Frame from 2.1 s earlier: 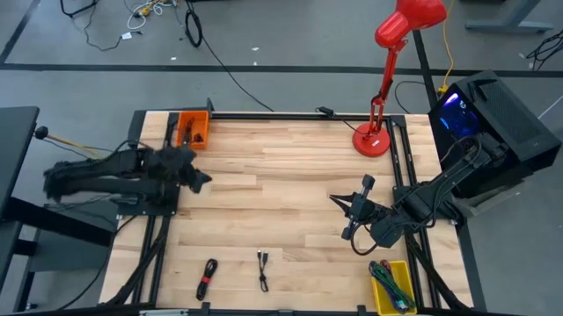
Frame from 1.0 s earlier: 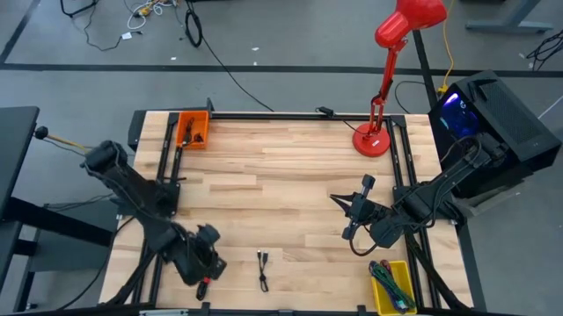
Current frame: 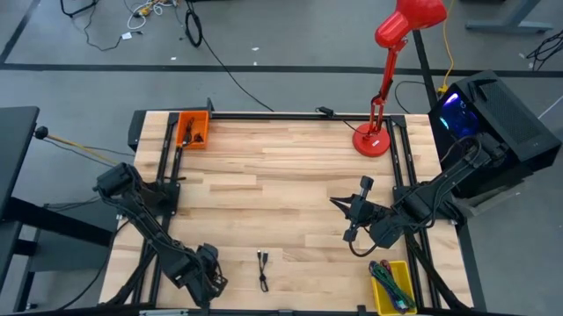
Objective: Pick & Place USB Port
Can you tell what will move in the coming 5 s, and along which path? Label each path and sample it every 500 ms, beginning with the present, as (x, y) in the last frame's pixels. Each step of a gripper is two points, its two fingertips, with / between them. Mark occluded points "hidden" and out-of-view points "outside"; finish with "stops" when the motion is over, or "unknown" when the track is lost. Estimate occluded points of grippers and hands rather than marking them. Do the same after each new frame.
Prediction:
black cable with red strap: hidden hidden hidden (203, 200) (185, 153) (177, 136) hidden (190, 133) (192, 133) hidden hidden
robot's left gripper: (202, 277)/(209, 282) (204, 279)/(212, 284) (208, 265)/(210, 267) (206, 198)/(208, 199) (191, 156)/(194, 157) (179, 128)/(182, 129) (185, 121)/(188, 122) (191, 117)/(194, 118) stops

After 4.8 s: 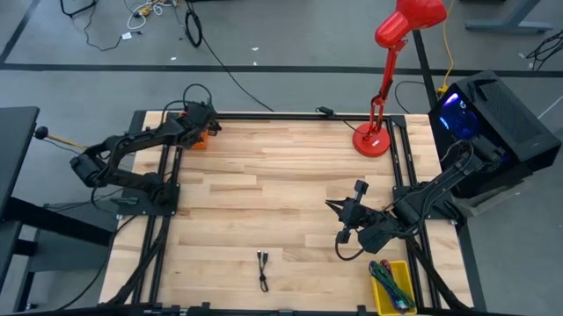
robot's left gripper: (192, 118)/(195, 118) (190, 117)/(198, 118) (202, 119)/(209, 121) (234, 152)/(238, 156) (238, 202)/(241, 207) (249, 253)/(252, 258) (253, 269)/(258, 273) (259, 278)/(263, 281) (263, 276)/(268, 279) (266, 268)/(271, 271) (267, 268)/(267, 268)
robot's right gripper: (326, 202)/(327, 201) (326, 202)/(326, 201) (326, 202)/(326, 201) (310, 213)/(310, 212) (306, 203)/(306, 202) (309, 192)/(309, 191) (310, 190)/(311, 189) (312, 190)/(313, 189) stops

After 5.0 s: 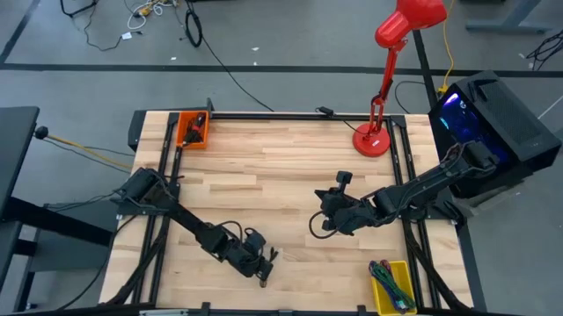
thin black USB cable: (267, 266) (255, 240) (222, 199) (190, 163) (167, 141) (165, 131) (175, 126) (179, 126) (182, 126) (187, 128) (189, 131)
robot's left gripper: (267, 268)/(267, 268) (271, 263)/(271, 263) (242, 206)/(242, 206) (209, 163)/(209, 163) (185, 141)/(185, 141) (171, 135)/(171, 135) (178, 125)/(178, 125) (182, 124)/(182, 124) (182, 122)/(182, 122) (186, 124)/(188, 124) (189, 122)/(195, 121)

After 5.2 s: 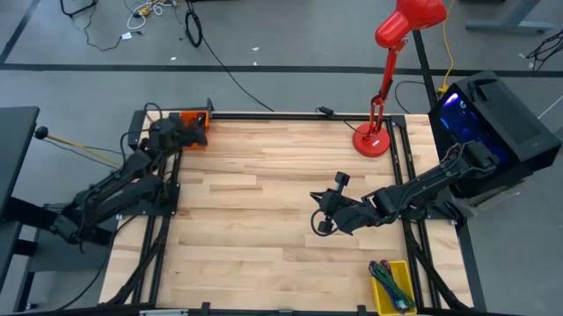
robot's left gripper: (201, 126)/(206, 126) (234, 153)/(235, 158) (237, 178)/(238, 185) (235, 182)/(235, 187) (234, 180)/(235, 186) (234, 180)/(235, 186) (234, 179)/(234, 185) (223, 169)/(223, 174) (206, 159)/(204, 164) stops
robot's right gripper: (311, 194)/(311, 193) (297, 188)/(298, 187) (287, 178)/(287, 177) (307, 179)/(307, 178) (317, 179)/(317, 178) (328, 185)/(328, 184) (330, 186)/(330, 185) (331, 179)/(331, 178) (352, 161)/(352, 160) (402, 148)/(401, 147) (413, 146)/(413, 145)

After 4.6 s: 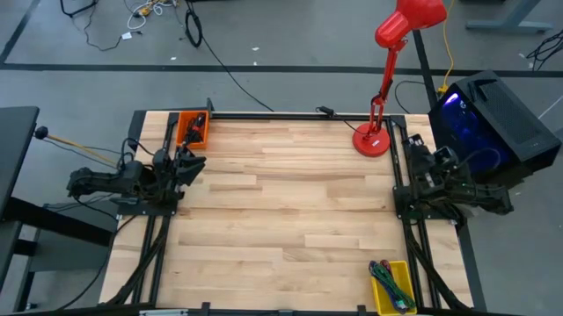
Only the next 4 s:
robot's left gripper: (206, 159)/(205, 164) (209, 161)/(208, 167) (201, 141)/(205, 144) (201, 143)/(206, 147) (204, 145)/(208, 149) stops
robot's right gripper: (409, 147)/(409, 146) (399, 149)/(399, 148) (358, 167)/(358, 166) (352, 174)/(352, 174) stops

